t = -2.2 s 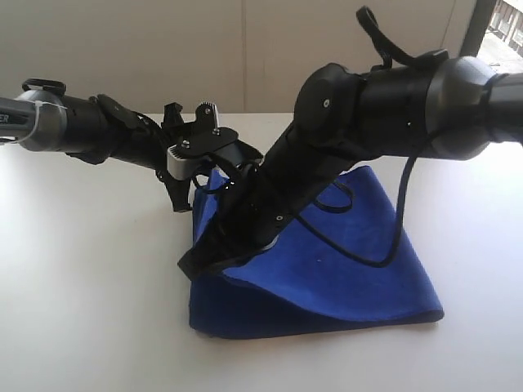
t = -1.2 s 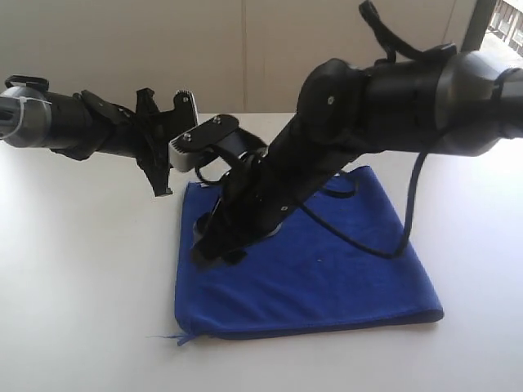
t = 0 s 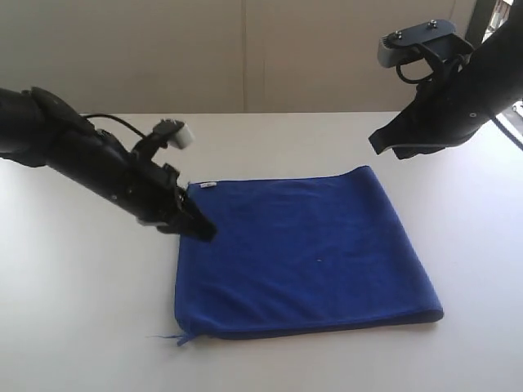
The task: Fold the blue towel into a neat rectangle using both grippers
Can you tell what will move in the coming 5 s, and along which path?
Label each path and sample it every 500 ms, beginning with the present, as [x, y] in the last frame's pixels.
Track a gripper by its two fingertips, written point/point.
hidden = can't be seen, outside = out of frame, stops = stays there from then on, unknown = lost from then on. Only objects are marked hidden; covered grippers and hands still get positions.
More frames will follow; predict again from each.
blue towel: [298, 255] [298, 255] [271, 255] [227, 244] [209, 239] [209, 239] [225, 247] [225, 257] [211, 263] [210, 265] [209, 267]
robot's left gripper: [212, 213]/[213, 214] [221, 282]/[223, 283] [175, 262]/[177, 264] [111, 187]/[112, 189] [95, 167]/[98, 167] [92, 218]/[94, 219] [93, 210]/[96, 211] [94, 209]/[97, 209] [95, 209]/[98, 209] [114, 227]/[117, 227] [120, 231]/[123, 231]
robot's right gripper: [396, 151]/[397, 151] [396, 150]/[396, 150] [395, 149]/[395, 149] [385, 153]/[385, 153] [317, 178]/[318, 178] [314, 222]/[314, 222] [330, 236]/[330, 236] [329, 268]/[329, 268] [281, 291]/[281, 291] [258, 205]/[258, 205] [252, 201]/[252, 201]

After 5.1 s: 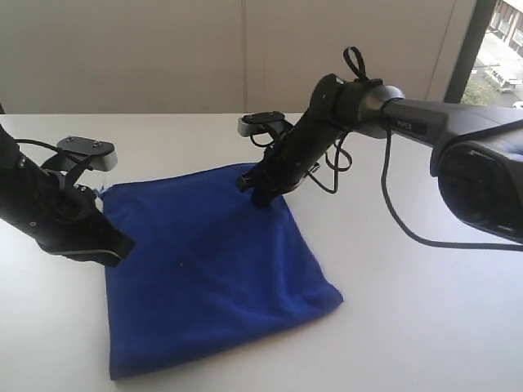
blue towel: [209, 268] [263, 240] [298, 227] [298, 227] [298, 227] [298, 227] [296, 227] [287, 226] stops
robot's left gripper: [120, 230]/[123, 230] [124, 232]/[126, 232] [172, 206]/[174, 207] [198, 212]/[199, 214] [205, 212]/[205, 225] [249, 157]/[251, 158] [236, 177]/[238, 177] [227, 177]/[229, 178] [215, 147]/[216, 148] [196, 235]/[197, 238] [198, 250]/[198, 253]
robot's right gripper: [259, 202]/[259, 202] [336, 195]/[336, 195] [345, 169]/[345, 169] [393, 143]/[393, 143] [378, 266]/[379, 256] [376, 242]/[376, 242] [377, 248]/[377, 248] [375, 235]/[375, 235] [376, 236]/[376, 235] [373, 255]/[373, 255] [369, 286]/[369, 259]

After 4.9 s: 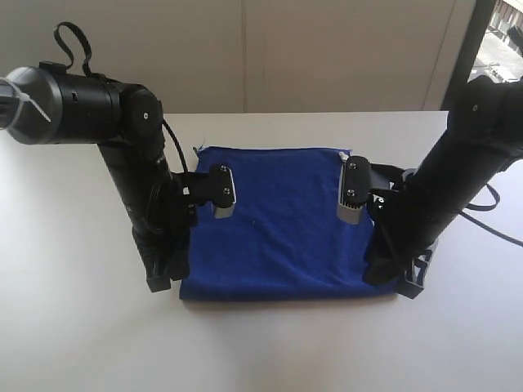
blue towel: [284, 226] [284, 226] [284, 226] [284, 226] [284, 226] [284, 228] [283, 237] [279, 237] [275, 229] [272, 219] [270, 213]
robot's left gripper: [197, 250]/[197, 252] [213, 245]/[217, 277] [205, 254]/[206, 289] [206, 254]/[208, 289] [207, 255]/[209, 286] [207, 256]/[209, 282] [202, 284]/[202, 289] [199, 256]/[199, 261] [217, 189]/[218, 194] [201, 163]/[204, 168] [202, 151]/[205, 155]
robot's right gripper: [368, 282]/[369, 260] [384, 300]/[379, 269] [385, 315]/[379, 283] [388, 302]/[382, 271] [386, 298]/[381, 270] [386, 297]/[382, 277] [394, 313]/[393, 311] [381, 267]/[382, 266] [365, 203]/[366, 201] [350, 184]/[351, 183] [336, 168]/[337, 167]

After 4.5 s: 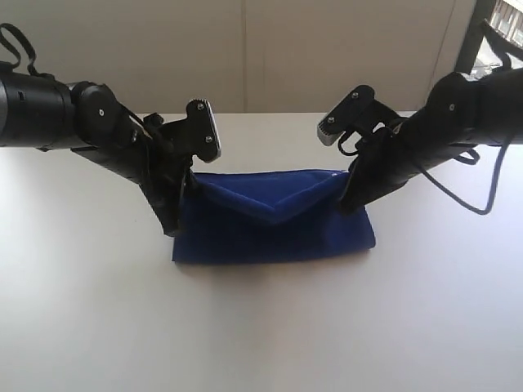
blue towel: [272, 219] [270, 213] [267, 208] [265, 204] [264, 201] [264, 199] [264, 200] [264, 200] [262, 201] [256, 204] [254, 205]
robot's left gripper: [201, 163]/[204, 168] [202, 151]/[205, 155] [197, 138]/[200, 142] [200, 139]/[204, 142] [189, 141]/[203, 157] [177, 114]/[204, 143] [200, 126]/[203, 128] [204, 163]/[205, 163] [197, 214]/[199, 214] [185, 226]/[187, 226] [184, 203]/[186, 203]
robot's right gripper: [350, 184]/[351, 183] [336, 168]/[337, 167] [333, 162]/[334, 161] [333, 171]/[334, 170] [328, 175]/[339, 168] [327, 170]/[357, 153] [346, 171]/[348, 170] [283, 183]/[283, 183] [290, 204]/[290, 204] [307, 214]/[308, 214] [311, 198]/[311, 198]

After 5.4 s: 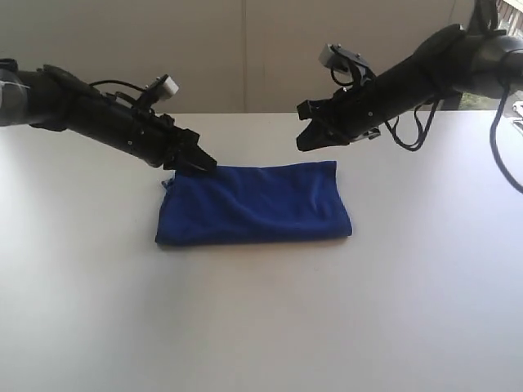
robot's left gripper: [212, 153]/[214, 152] [199, 152]/[201, 152] [192, 155]/[194, 154] [189, 159]/[191, 158] [183, 117]/[185, 117] outside outside outside outside outside outside
robot's right gripper: [301, 146]/[301, 146] [307, 160]/[307, 160] [312, 155]/[312, 155] [315, 168]/[315, 168] [323, 108]/[323, 108] outside outside outside outside stops

